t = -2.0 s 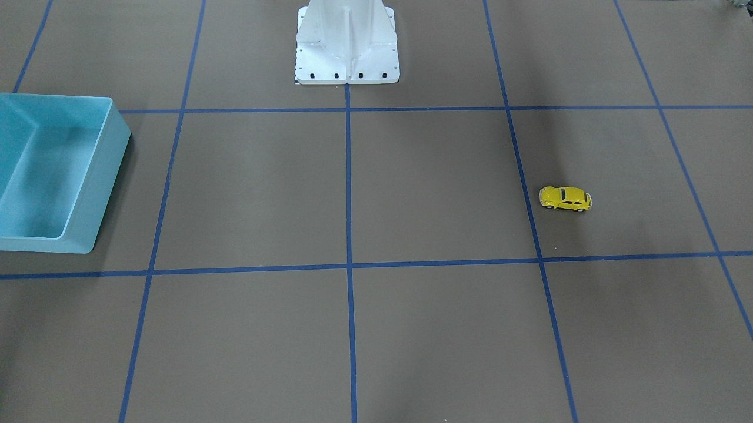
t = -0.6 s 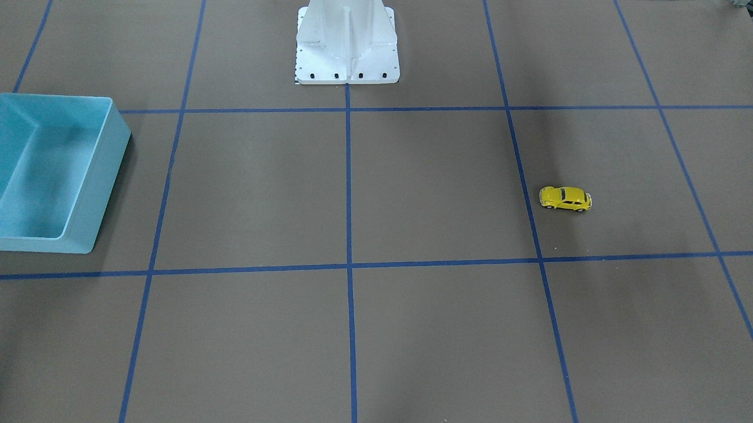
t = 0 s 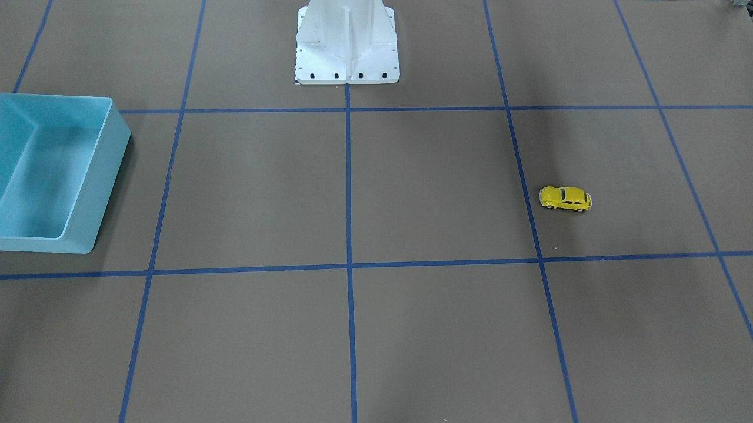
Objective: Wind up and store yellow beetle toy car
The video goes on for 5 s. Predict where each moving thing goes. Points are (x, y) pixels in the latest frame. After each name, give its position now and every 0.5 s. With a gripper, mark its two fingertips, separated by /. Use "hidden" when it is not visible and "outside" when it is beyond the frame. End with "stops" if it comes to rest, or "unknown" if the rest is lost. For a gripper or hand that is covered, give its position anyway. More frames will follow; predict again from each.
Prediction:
robot's left gripper: outside outside outside outside/(717, 119) (676, 152)/(635, 121) (596, 151)/(567, 117) (565, 161)/(549, 126) (561, 185)/(551, 151) (563, 195)/(554, 161) (561, 202)/(553, 168) (559, 209)/(551, 174)

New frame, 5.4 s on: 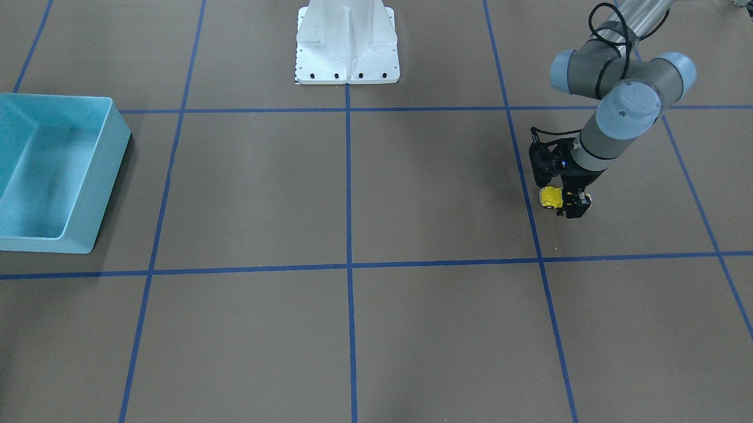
robot's left gripper: (559, 212)/(551, 178) (559, 214)/(551, 180) (558, 214)/(550, 179) (556, 214)/(549, 179) (551, 212)/(546, 187) stops

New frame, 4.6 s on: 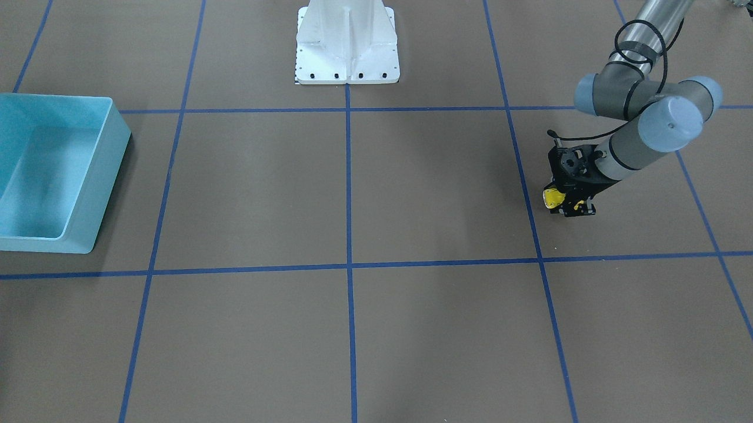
yellow beetle toy car: (568, 200) (570, 200) (573, 201) (580, 200) (587, 199) (597, 201) (608, 203) (619, 203) (626, 202) (633, 201) (639, 200)
robot's left gripper: (552, 210)/(547, 191) (552, 211)/(547, 192) (555, 211)/(550, 192) (561, 210)/(556, 191) (572, 210)/(566, 191) (579, 212)/(574, 193) (595, 215)/(589, 196) (605, 214)/(599, 195) (608, 215)/(603, 196) (615, 212)/(609, 193) (622, 212)/(617, 193)

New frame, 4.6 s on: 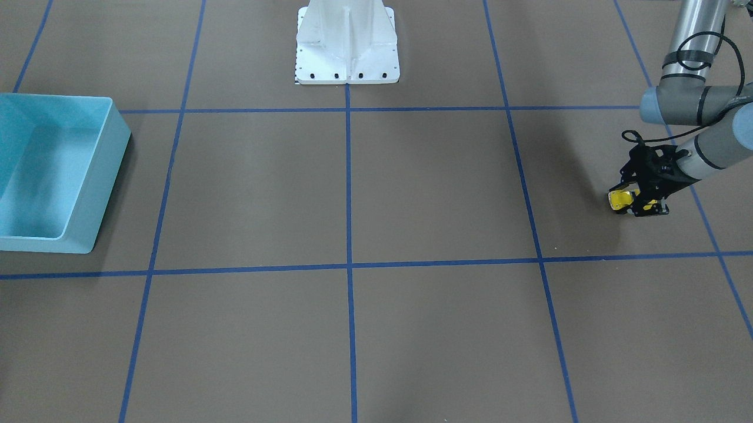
yellow beetle toy car: (634, 201) (640, 200) (645, 199) (630, 197) (587, 195) (505, 192) (443, 191) (416, 190) stops
robot's left gripper: (617, 212)/(611, 193) (623, 212)/(618, 193) (631, 210)/(625, 191) (633, 210)/(627, 189) (640, 215)/(630, 181) (639, 215)/(629, 181) (632, 218)/(620, 183) (628, 217)/(611, 182) (628, 218)/(604, 184) (676, 223)/(641, 195) (745, 212)/(703, 195)
robot's right gripper: outside outside outside outside outside outside outside outside outside (21, 228)/outside (96, 224)/(44, 258)

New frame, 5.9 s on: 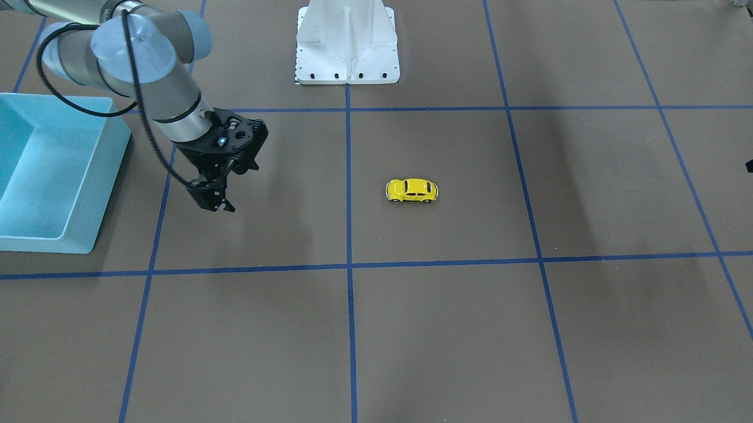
yellow beetle toy car: (412, 190) (412, 190) (412, 190) (412, 190) (413, 190) (415, 188) (417, 186) (358, 182) (290, 178) (195, 168) (55, 149)
robot's left gripper: outside/(752, 165) outside outside stops
robot's right gripper: (275, 160)/(256, 198) (361, 152)/(352, 188) (406, 152)/(400, 186) (406, 163)/(402, 195) (415, 164)/(411, 195) (416, 172)/(413, 200) (423, 176)/(422, 193) (397, 172)/(395, 189) (273, 161)/(265, 181) (91, 139)/(79, 159) (12, 118)/(2, 138)

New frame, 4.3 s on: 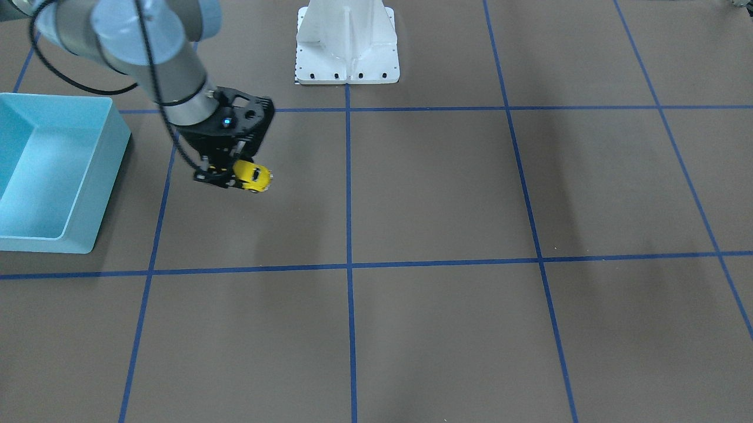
yellow beetle toy car: (246, 175) (105, 156) (17, 148) (37, 161) (48, 171) (55, 180) stops
robot's right gripper: (157, 152)/(145, 172) (22, 116)/(12, 136) (14, 136)/(5, 156) (44, 151)/(36, 170) (54, 158)/(46, 177) (57, 157)/(49, 178) (58, 142)/(43, 181) (0, 148)/outside outside outside outside

